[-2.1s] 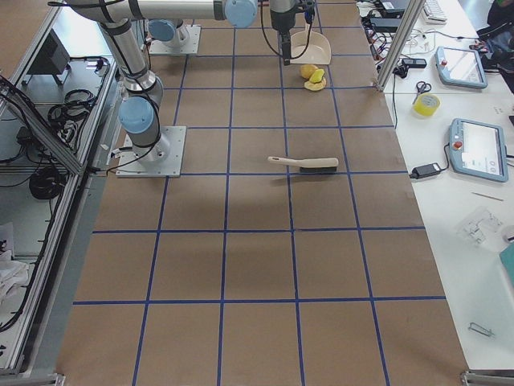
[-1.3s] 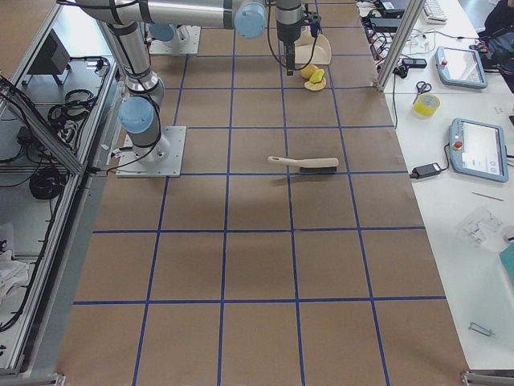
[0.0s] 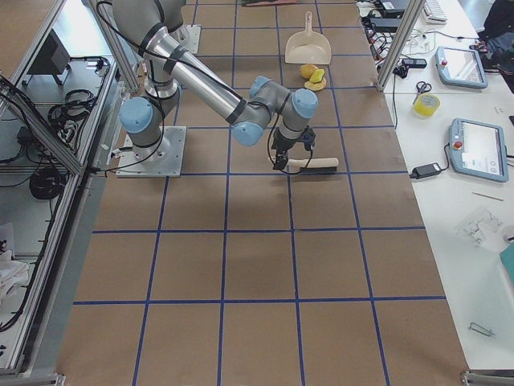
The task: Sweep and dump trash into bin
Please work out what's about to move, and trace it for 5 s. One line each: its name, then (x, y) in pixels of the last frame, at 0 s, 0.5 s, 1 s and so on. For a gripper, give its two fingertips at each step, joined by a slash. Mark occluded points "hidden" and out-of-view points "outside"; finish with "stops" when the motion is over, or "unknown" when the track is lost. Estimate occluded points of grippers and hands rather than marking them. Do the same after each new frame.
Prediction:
beige hand brush with black bristles: (308, 164) (308, 164) (308, 164) (308, 164) (310, 140) (310, 116) (304, 101) (304, 94) (304, 87) (303, 82) (301, 79)
robot's left gripper: outside outside outside outside/(298, 4) (309, 1)/(298, 8) (312, 10)/(297, 13) (318, 14)/(304, 15) (317, 20)/(303, 20) (316, 22)/(302, 22) (313, 24)/(303, 24) (310, 25)/(305, 24)
robot's right gripper: (274, 150)/(275, 169) (274, 154)/(275, 171) (276, 156)/(277, 171) (277, 161)/(278, 166) (282, 146)/(282, 152) (280, 112)/(280, 116) (274, 90)/(274, 93) (274, 80)/(274, 82) (276, 80)/(276, 82) (277, 80)/(277, 83) (275, 75)/(275, 77)

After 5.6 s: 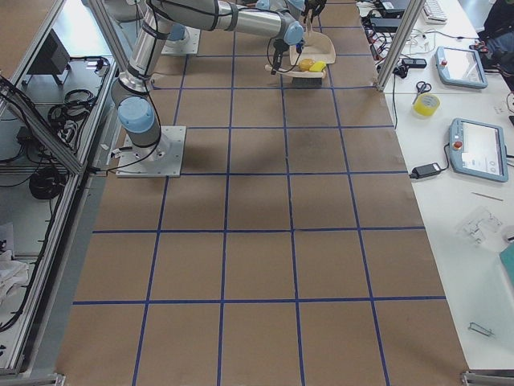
beige hand brush with black bristles: (300, 76) (296, 69) (293, 62) (294, 54) (299, 56) (312, 75) (324, 93) (322, 114) (318, 136) (314, 157) (313, 162)
orange-brown potato-like lump: (307, 65) (304, 58) (303, 52) (303, 47) (303, 44) hidden hidden hidden hidden hidden hidden
yellow sponge piece: (317, 67) (317, 61) (318, 57) (322, 53) (324, 51) hidden hidden hidden hidden hidden hidden
pale curved bread piece: (316, 72) (313, 65) (312, 59) (313, 55) (313, 51) hidden hidden hidden hidden hidden hidden
robot's left gripper: (310, 25)/(305, 25) (310, 25)/(305, 25) (310, 25)/(305, 25) (310, 25)/(305, 25) (309, 25)/(304, 25) (310, 24)/(305, 24) (309, 10)/(303, 10) outside outside outside outside
robot's right gripper: (273, 71)/(273, 74) (271, 65)/(271, 68) (269, 60)/(269, 63) (271, 52)/(271, 55) (271, 47)/(271, 50) (285, 55)/(285, 59) (296, 82)/(295, 86) (286, 116)/(286, 122) (281, 146)/(281, 151) (282, 156)/(282, 162) (282, 158)/(283, 163)

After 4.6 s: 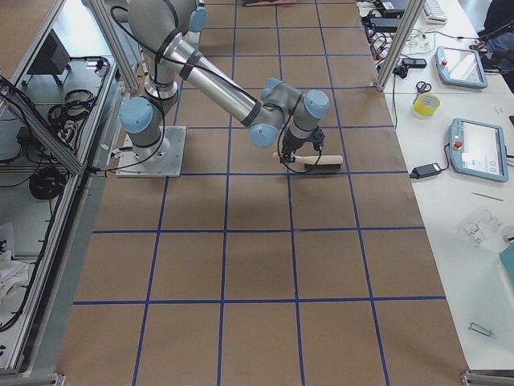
robot's right gripper: (282, 157)/(282, 162) (283, 158)/(283, 163) (282, 158)/(282, 163) (281, 158)/(281, 164) (280, 159)/(281, 165) (280, 159)/(280, 166) (281, 156)/(281, 168) (289, 135)/(290, 154) (290, 77)/(293, 94) (278, 37)/(282, 52) (276, 36)/(280, 51)

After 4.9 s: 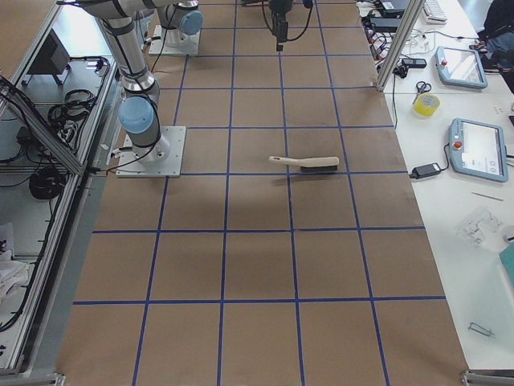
robot's left gripper: outside outside outside outside (316, 8)/(310, 8) (315, 21)/(309, 21) (310, 24)/(304, 23) (309, 26)/(303, 25) (309, 25)/(303, 24) (316, 21)/(300, 20) (316, 16)/(300, 16)
robot's right gripper: (276, 36)/(280, 51) (281, 33)/(285, 49) (285, 32)/(289, 48) (285, 34)/(289, 50) (284, 34)/(288, 50) (283, 32)/(287, 48) (282, 31)/(287, 47) (281, 32)/(285, 48) stops

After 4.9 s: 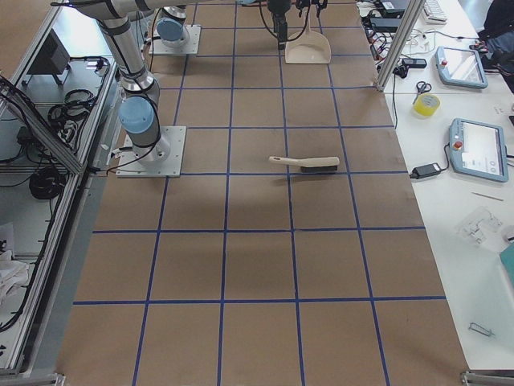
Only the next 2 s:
robot's left gripper: (316, 18)/(300, 18) (313, 7)/(298, 10) outside outside outside

